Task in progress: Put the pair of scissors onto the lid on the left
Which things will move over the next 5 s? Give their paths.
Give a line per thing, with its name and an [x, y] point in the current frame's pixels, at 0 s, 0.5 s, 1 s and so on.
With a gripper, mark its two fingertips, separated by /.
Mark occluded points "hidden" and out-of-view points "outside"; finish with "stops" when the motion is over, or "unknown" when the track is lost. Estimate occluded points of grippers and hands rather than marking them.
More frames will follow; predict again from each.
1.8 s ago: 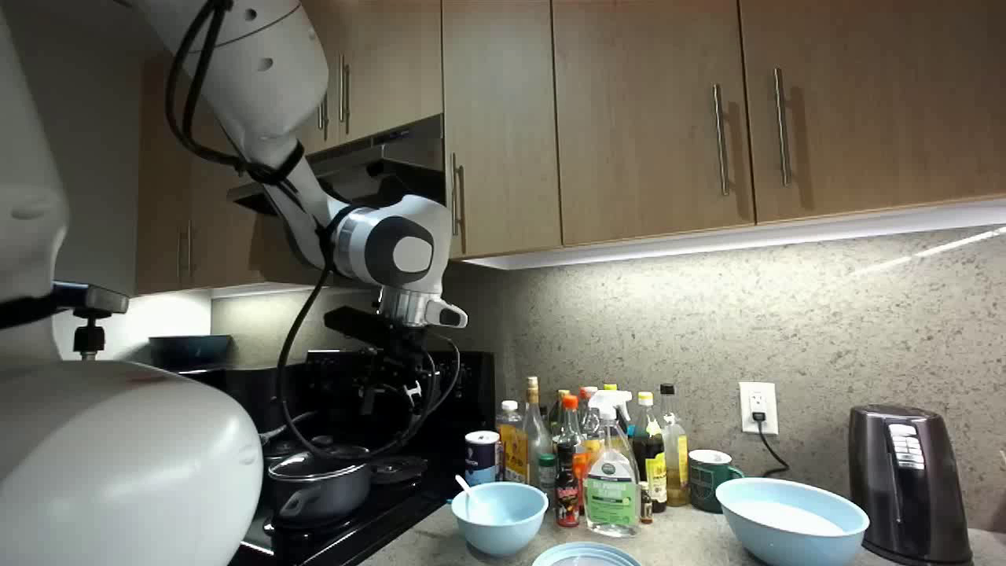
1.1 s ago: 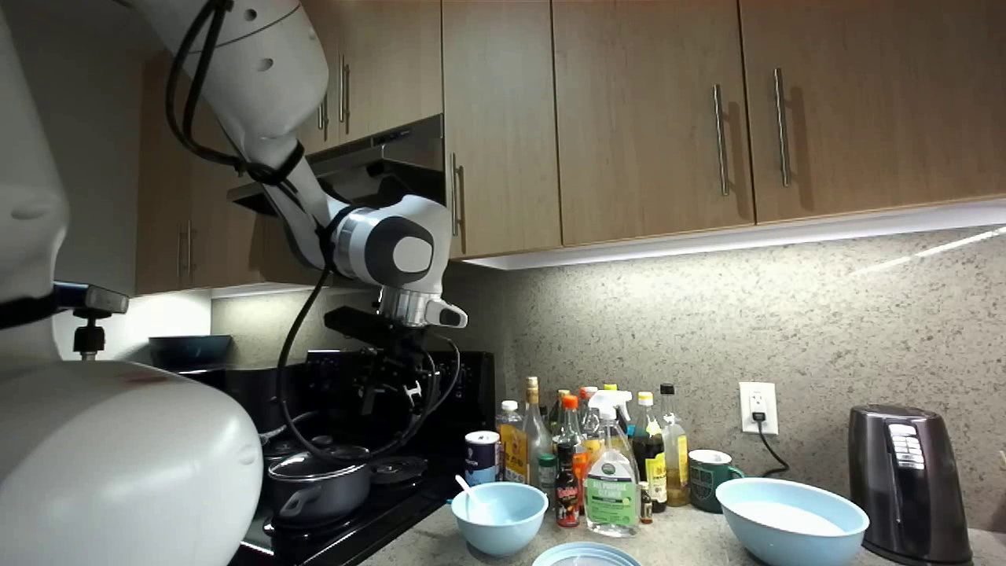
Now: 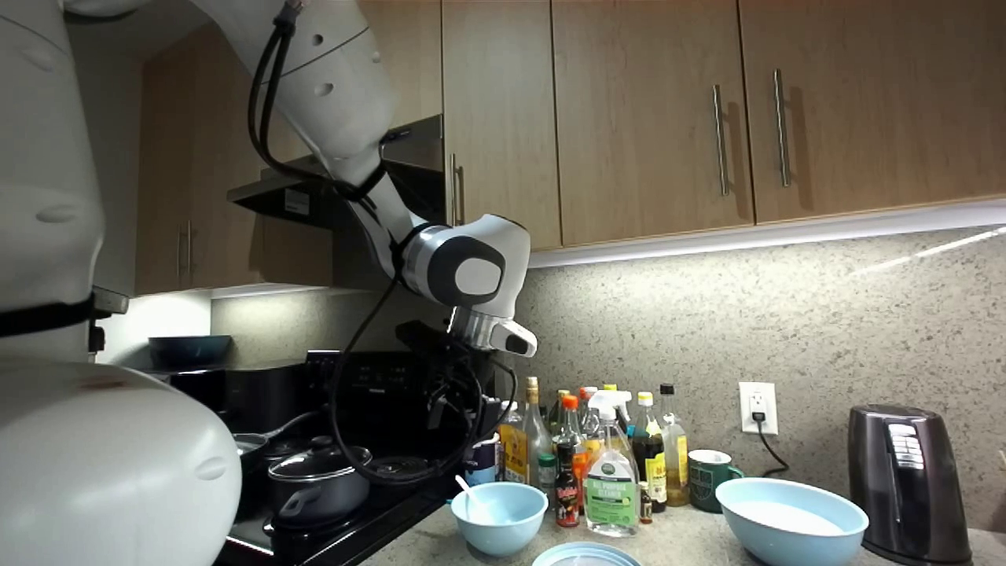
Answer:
gripper: [462, 459]/[432, 429] [463, 461]/[432, 431] [508, 515]/[471, 481] [551, 557]/[511, 517] [570, 554]/[527, 514] [632, 564]/[585, 523] outside/[593, 529] outside/[617, 547] outside/[616, 554] outside outside

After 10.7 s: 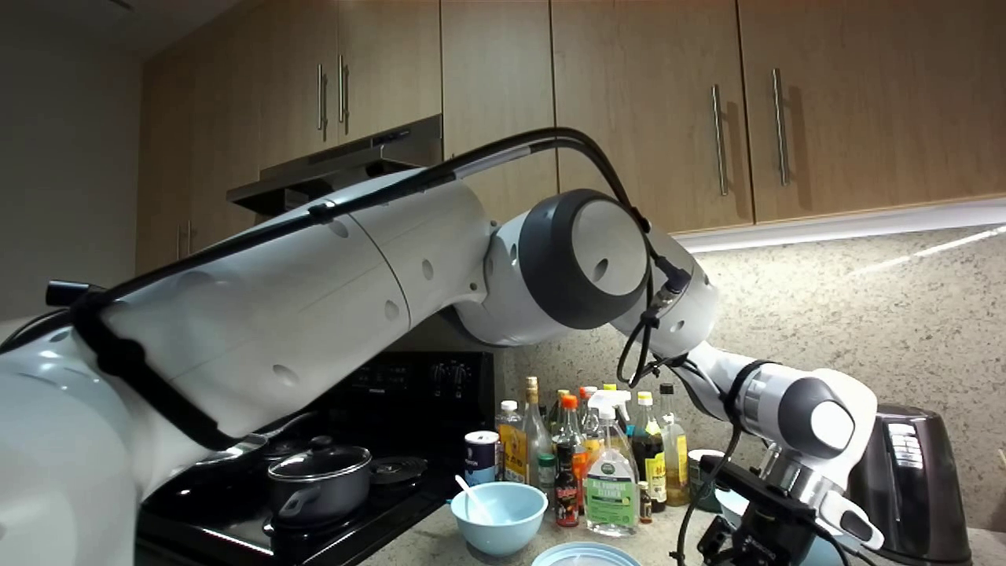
gripper: outside outside outside outside outside outside outside outside outside/[736, 561] outside outside

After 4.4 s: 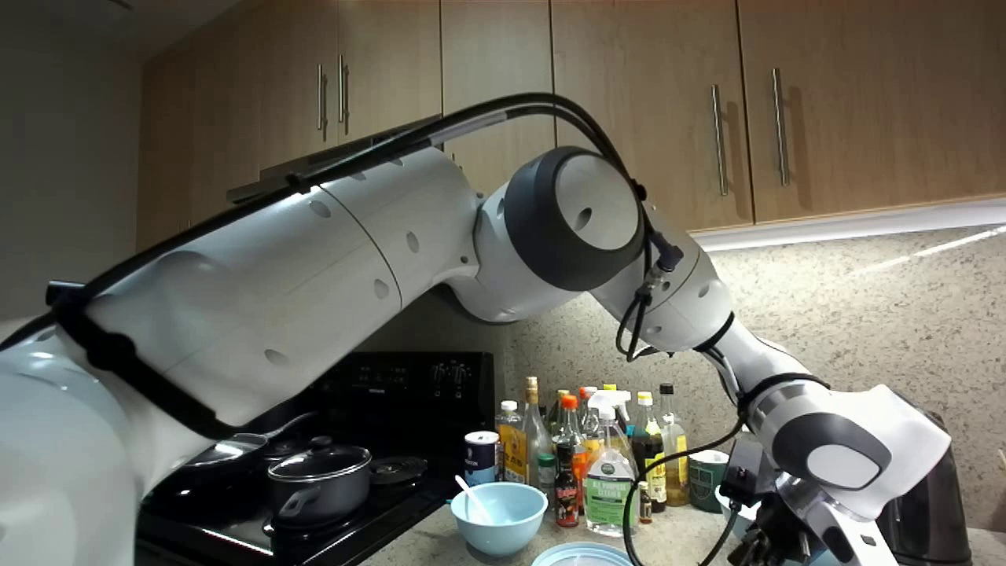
scissors with red and black handles: hidden hidden hidden hidden hidden hidden hidden hidden hidden [744, 551] [690, 527]
gripper: outside outside outside outside outside outside outside outside outside [726, 554]/[727, 550] [671, 516]/[672, 513]

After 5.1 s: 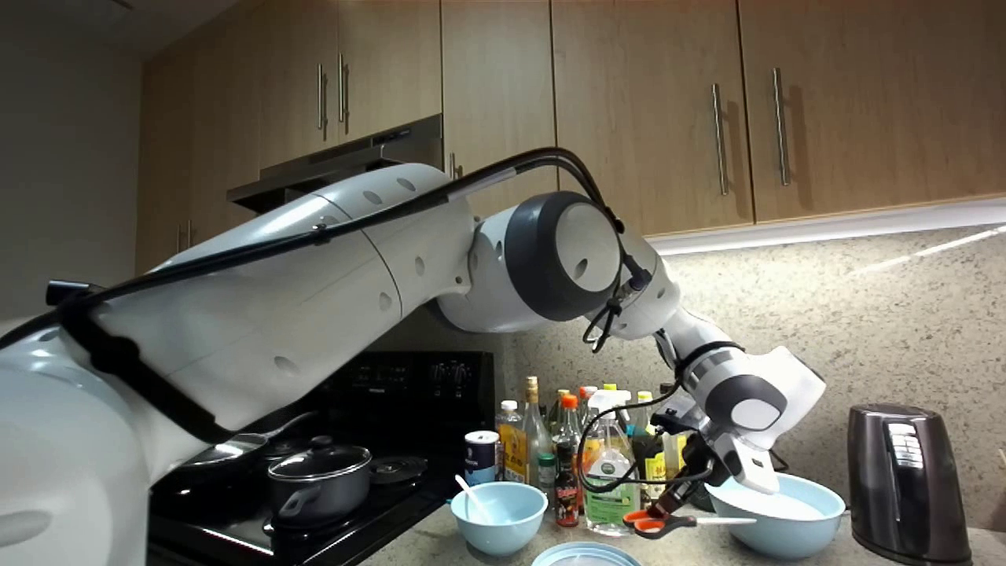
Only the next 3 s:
scissors with red and black handles: [673, 522] [652, 532] [638, 542] [625, 552] [611, 561] stops
gripper: [652, 518]/[654, 515] [628, 526]/[630, 524] [587, 557]/[589, 555] [570, 564]/[571, 562] outside/[581, 557] [596, 559]/[611, 537] [607, 553]/[625, 529]

